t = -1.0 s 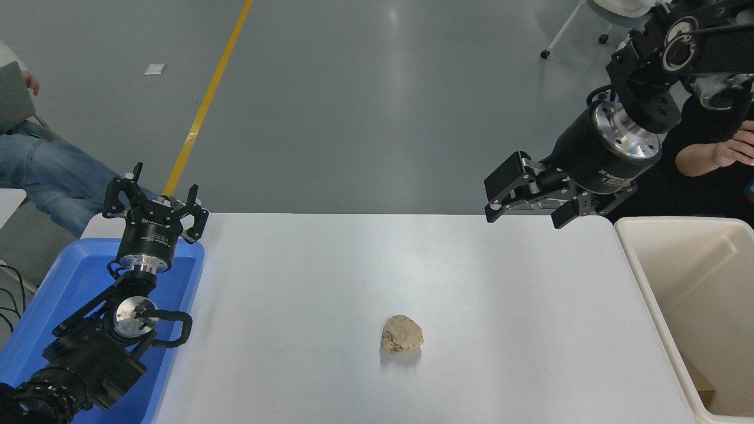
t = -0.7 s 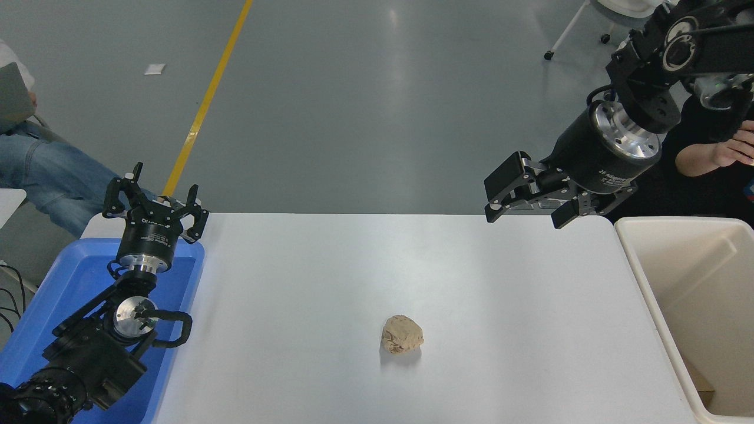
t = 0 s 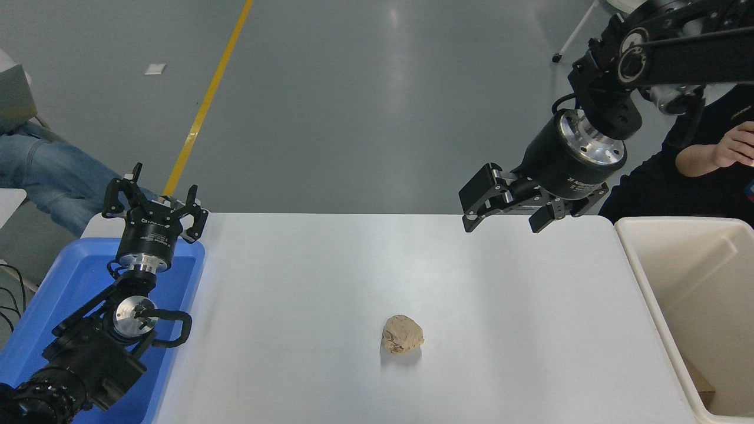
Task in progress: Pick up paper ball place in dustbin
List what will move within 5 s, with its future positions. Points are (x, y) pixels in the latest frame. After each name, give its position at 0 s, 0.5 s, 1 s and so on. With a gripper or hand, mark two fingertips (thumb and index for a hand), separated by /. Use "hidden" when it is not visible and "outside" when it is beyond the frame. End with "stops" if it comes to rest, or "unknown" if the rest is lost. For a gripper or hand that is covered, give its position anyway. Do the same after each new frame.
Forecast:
crumpled brown paper ball: (402, 334) (402, 334) (402, 334) (402, 334) (402, 334) (402, 334) (402, 335) (402, 336) (388, 333) (405, 262) (443, 185)
human hand on the right: (750, 124)/(753, 135) (750, 125)/(753, 138) (747, 140)/(753, 147) outside (750, 124)/(753, 137) (750, 124)/(753, 136) (750, 123)/(753, 135) (750, 123)/(753, 135) (750, 123)/(753, 136) (750, 123)/(753, 135) outside
robot's right gripper: (463, 224)/(524, 224) (414, 230)/(472, 226) (370, 223)/(425, 224) (389, 252)/(436, 262) (406, 297)/(447, 314) (405, 321)/(443, 344) (397, 320)/(432, 348) (410, 330)/(416, 335) (399, 329)/(399, 329) (410, 262)/(410, 262) (462, 164)/(462, 164)

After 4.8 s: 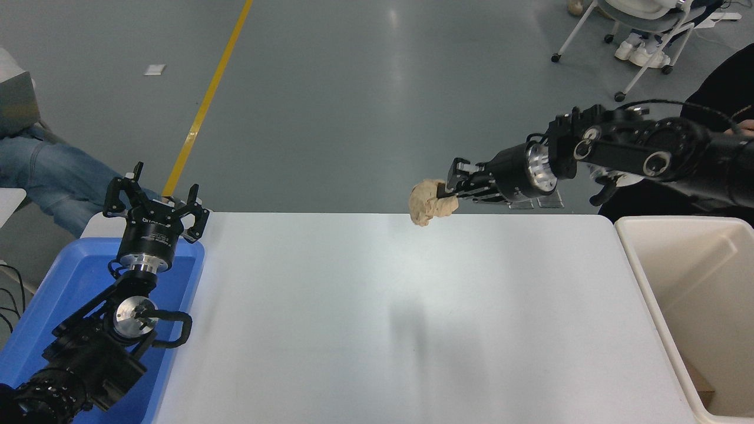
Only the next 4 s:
crumpled brown paper ball: (431, 201) (462, 157) (502, 126) (575, 121) (673, 151) (730, 235) (730, 307) (692, 323) (662, 319)
robot's right gripper: (441, 194)/(441, 194) (482, 130)/(482, 130) (506, 117)/(506, 117) (599, 112)/(599, 112) (708, 133)/(708, 133) outside outside (748, 264)/outside (652, 160)/(690, 191)

